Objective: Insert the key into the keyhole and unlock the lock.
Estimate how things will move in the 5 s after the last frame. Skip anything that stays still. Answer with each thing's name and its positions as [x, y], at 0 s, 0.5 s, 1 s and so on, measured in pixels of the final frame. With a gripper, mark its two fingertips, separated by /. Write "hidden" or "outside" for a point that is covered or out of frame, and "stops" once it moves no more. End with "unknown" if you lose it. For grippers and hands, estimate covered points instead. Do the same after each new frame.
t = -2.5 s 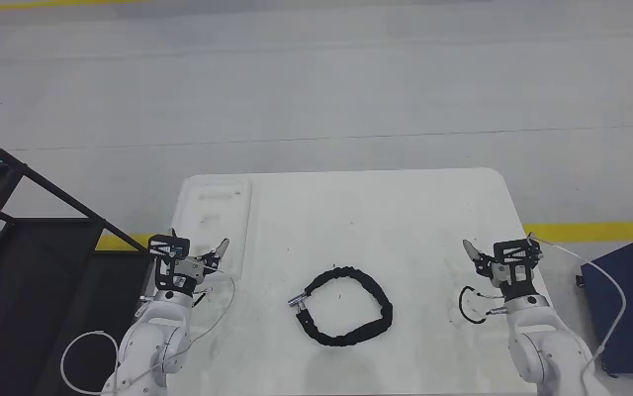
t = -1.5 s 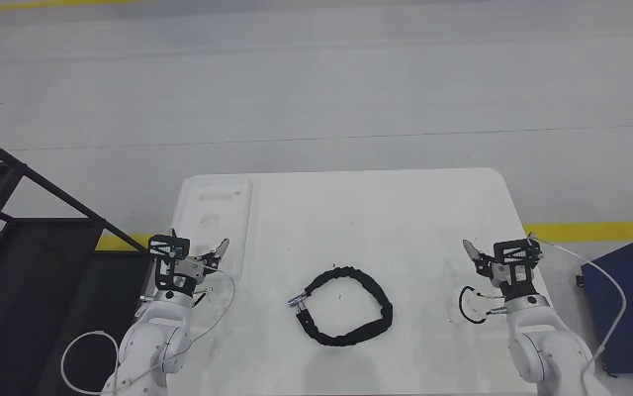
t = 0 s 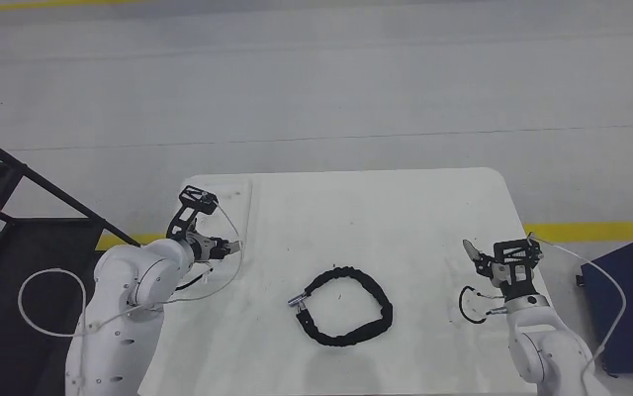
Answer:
silver key: hidden hidden hidden hidden hidden hidden [217, 248] [229, 244] [235, 267] [258, 280] [259, 280]
robot's left gripper: [182, 222]/[235, 244] [180, 224]/[233, 246] [181, 249]/[236, 250] [188, 250]/[228, 250] [197, 255]/[211, 255] [200, 256]/[211, 257] [198, 242]/[198, 242] [214, 245]/[215, 245] [222, 274]/[222, 274] [248, 278]/[248, 278] [248, 280]/[248, 280]
robot's right gripper: [451, 244]/[514, 236] [451, 244]/[514, 236] [451, 244]/[514, 236] [451, 244]/[514, 236] [451, 244]/[514, 236] [451, 244]/[514, 236] [451, 244]/[514, 236] [451, 244]/[514, 236] [451, 244]/[514, 236] [451, 244]/[514, 236] [443, 235]/[508, 219]

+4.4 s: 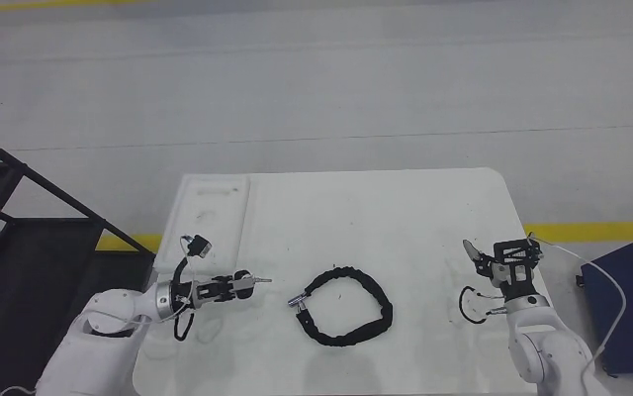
robot's right gripper: [451, 244]/[514, 236] [450, 242]/[514, 233] [367, 235]/[409, 187] [342, 250]/[371, 196] [336, 254]/[359, 196] [308, 298]/[293, 236] [314, 307]/[297, 261] [306, 296]/[297, 271] [302, 292]/[297, 279] [295, 284]/[295, 283] [303, 272]/[303, 271]

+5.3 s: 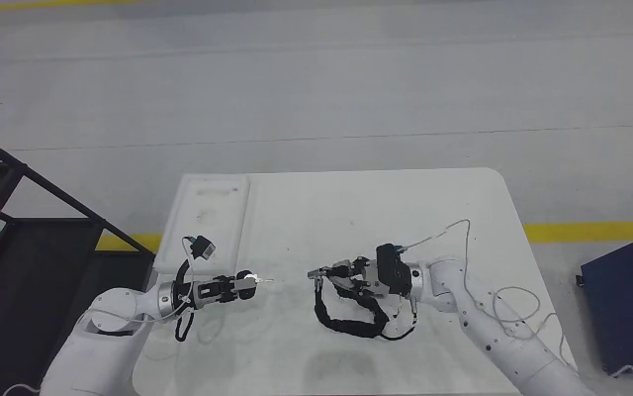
silver key: [259, 280] [264, 278] [269, 276] [272, 278] [275, 279] [278, 280] [283, 282] [288, 281] [289, 270] [297, 261] [300, 266]
black chain lock: [347, 302] [341, 302] [334, 303] [335, 303] [335, 303] [335, 303] [334, 299] stops
robot's left gripper: [248, 280]/[248, 280] [248, 280]/[248, 280] [257, 276]/[257, 276] [269, 291]/[269, 291] [270, 291]/[270, 291] [264, 280]/[264, 280] [269, 283]/[269, 283] [275, 281]/[275, 282] [276, 271]/[276, 272] [283, 261]/[283, 261] [285, 265]/[285, 266]
robot's right gripper: [318, 275]/[318, 273] [324, 280]/[324, 279] [327, 274]/[327, 273] [327, 274]/[327, 273] [327, 274]/[327, 273] [327, 274]/[327, 273] [324, 264]/[324, 263] stops

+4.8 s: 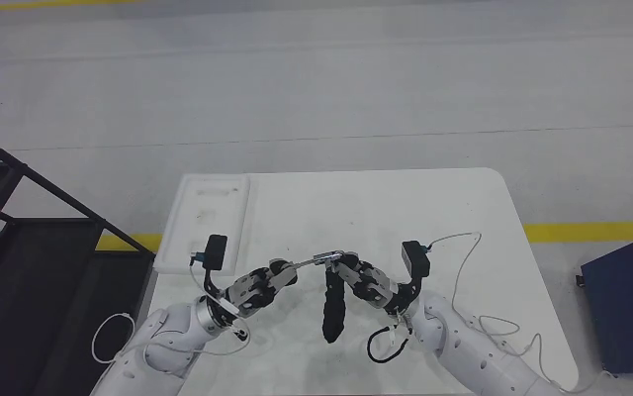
silver key: [301, 264] [299, 267] [301, 265] [301, 265] [303, 263] [304, 263] [308, 261] [314, 264] [315, 270] [315, 276] [312, 279]
black chain lock: [334, 294] [334, 294] [334, 294] [335, 294] [336, 293] [336, 293] [337, 293] [342, 291] stops
robot's left gripper: [287, 266]/[287, 266] [285, 268]/[285, 269] [286, 267]/[286, 268] [289, 268]/[289, 269] [289, 266]/[289, 266] [290, 265]/[290, 266] [295, 261]/[295, 261] [305, 268]/[305, 268] [312, 273]/[312, 273] [309, 276]/[310, 277] [304, 276]/[304, 277]

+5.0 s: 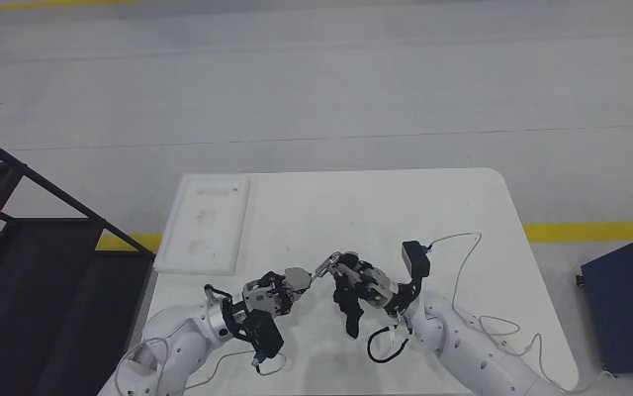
silver key: [312, 279] [309, 276] [309, 269] [311, 248] [312, 238] [308, 239] [311, 251] [311, 243] [323, 248] [354, 227] [364, 225]
black chain lock: [346, 292] [342, 291] [339, 287] [341, 264] [340, 249] [335, 251] [342, 263] [338, 264] [331, 265] [352, 272] [362, 270]
robot's left gripper: [304, 277]/[304, 278] [301, 270]/[301, 271] [288, 253]/[305, 277] [258, 238]/[297, 297] [263, 247]/[292, 300] [298, 256]/[317, 285] [322, 263]/[322, 263] [319, 262]/[319, 263] [297, 270]/[297, 270] [307, 311]/[307, 312] [322, 326]/[322, 326]
robot's right gripper: [325, 262]/[325, 261] [325, 262]/[325, 261] [324, 260]/[324, 259] [328, 237]/[328, 237] [325, 230]/[325, 229] [326, 229]/[326, 228] [329, 238]/[329, 237] [331, 234]/[332, 233] [334, 234]/[334, 233] [369, 217]/[369, 217] [391, 218]/[391, 217]

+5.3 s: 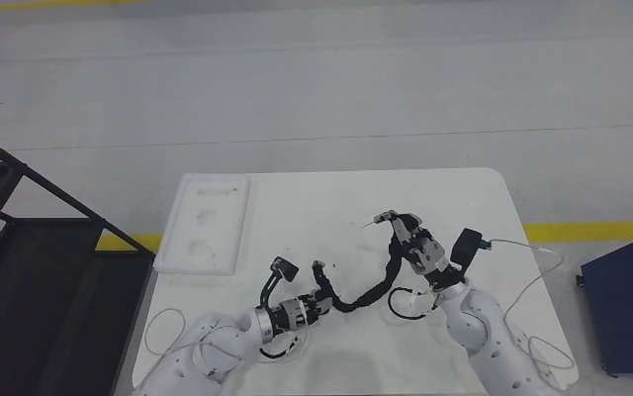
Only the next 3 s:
silver key: [370, 224] [355, 233] [340, 243] [325, 252] [329, 240] [334, 221] [333, 209]
black chain lock: [367, 268] [363, 268] [358, 267] [354, 266] [355, 261] stops
robot's left gripper: [322, 299]/[323, 300] [282, 224]/[322, 262] [211, 231]/[252, 262] stops
robot's right gripper: [386, 218]/[387, 217] [367, 218]/[368, 217] [347, 229]/[348, 228] [330, 234]/[331, 234] [335, 222]/[335, 221] [346, 207]/[363, 192] [368, 200]/[412, 159]

